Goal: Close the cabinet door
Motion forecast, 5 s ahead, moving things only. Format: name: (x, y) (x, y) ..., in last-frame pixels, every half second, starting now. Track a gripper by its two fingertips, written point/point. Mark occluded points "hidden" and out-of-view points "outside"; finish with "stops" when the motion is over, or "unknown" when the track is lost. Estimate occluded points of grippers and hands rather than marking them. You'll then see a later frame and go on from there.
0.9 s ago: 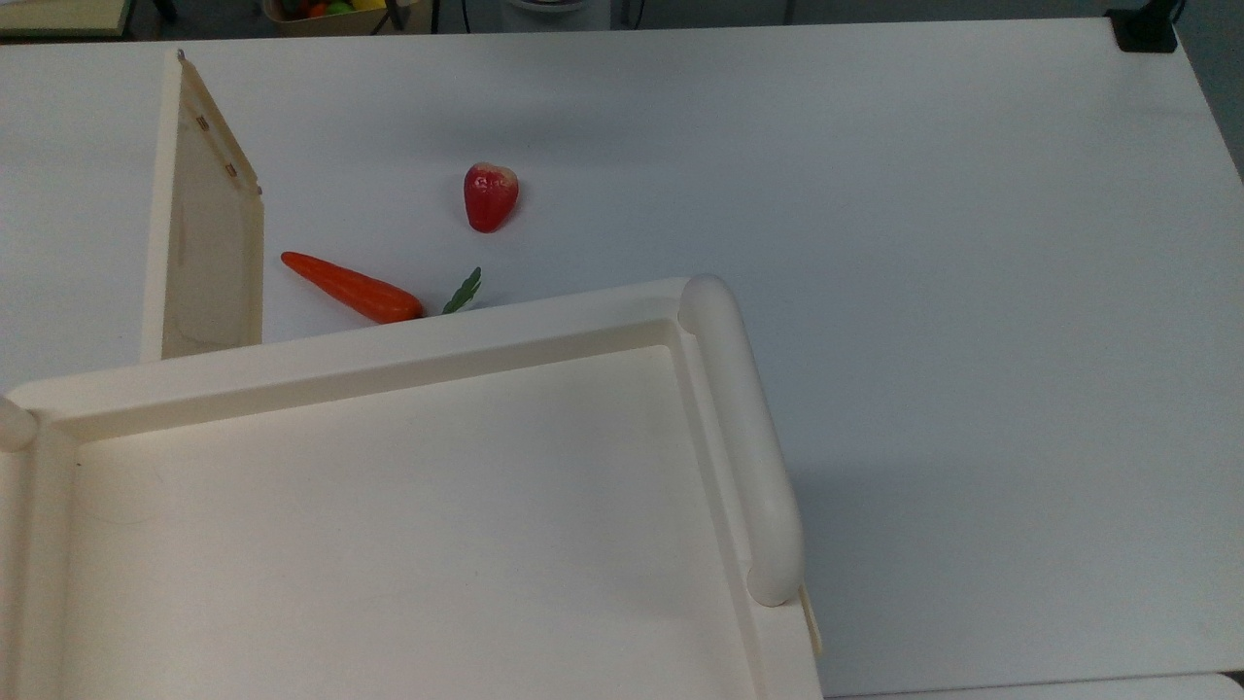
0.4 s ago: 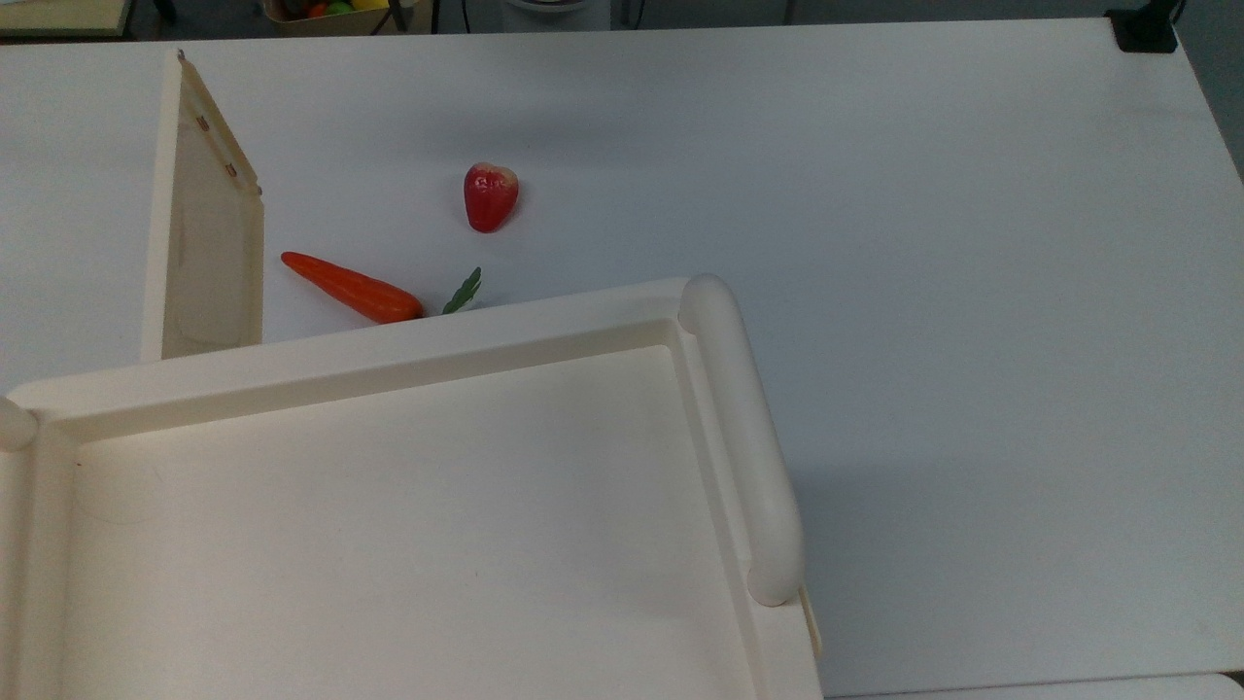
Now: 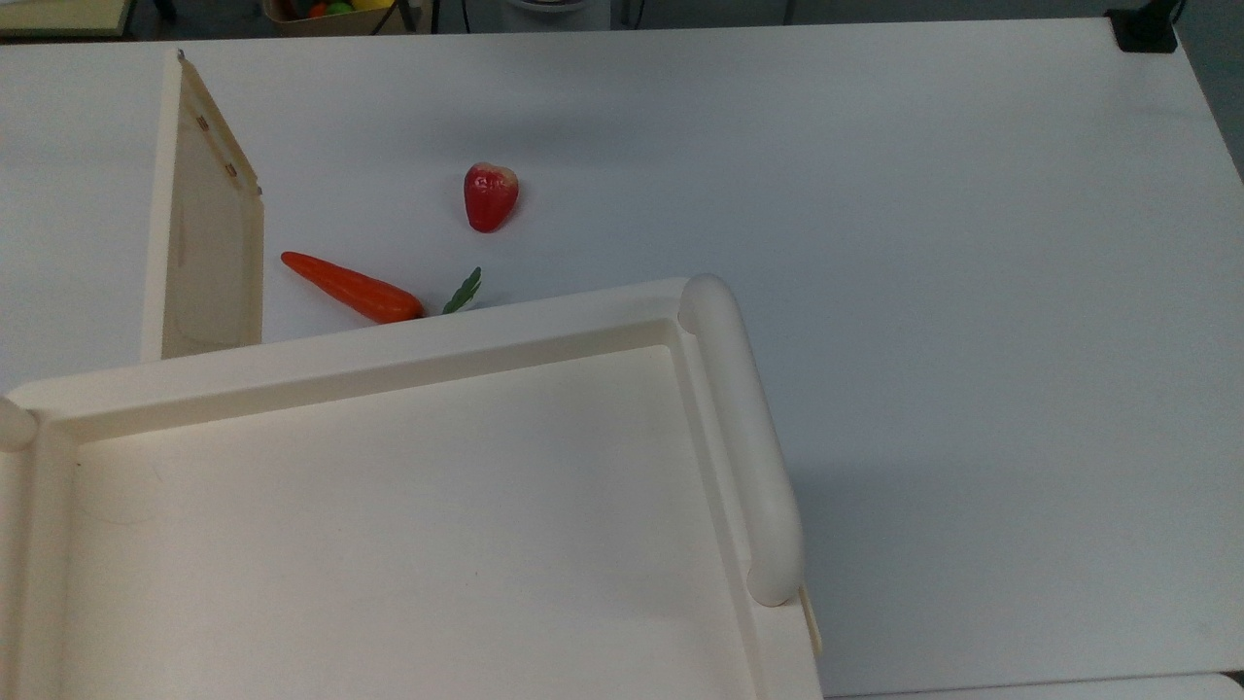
cream cabinet door: (208, 253) (208, 253) (208, 253) (208, 253) (211, 253) (267, 258) (342, 281) (385, 315) hidden hidden hidden
gripper: (317, 16)/(415, 30) (357, 34)/(385, 34) (314, 39)/(315, 39) (199, 111)/(202, 111) (116, 213)/(123, 213) (209, 260)/(218, 259) (368, 293)/(376, 290) (457, 322)/(466, 319) (496, 395)/(505, 393) (494, 407)/(504, 406) (498, 416)/(508, 415)

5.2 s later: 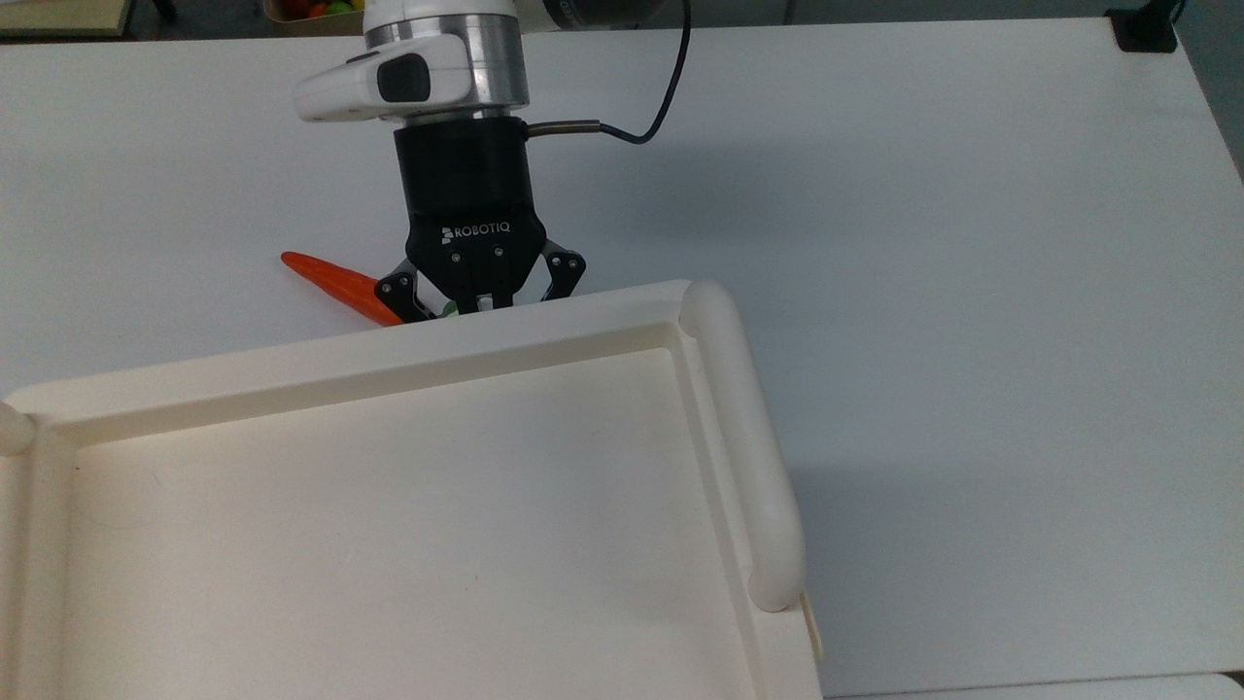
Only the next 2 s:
gripper: (498, 416)/(508, 415) (460, 363)/(469, 361) (341, 164)/(368, 162) (290, 74)/(391, 99) (280, 49)/(383, 65)

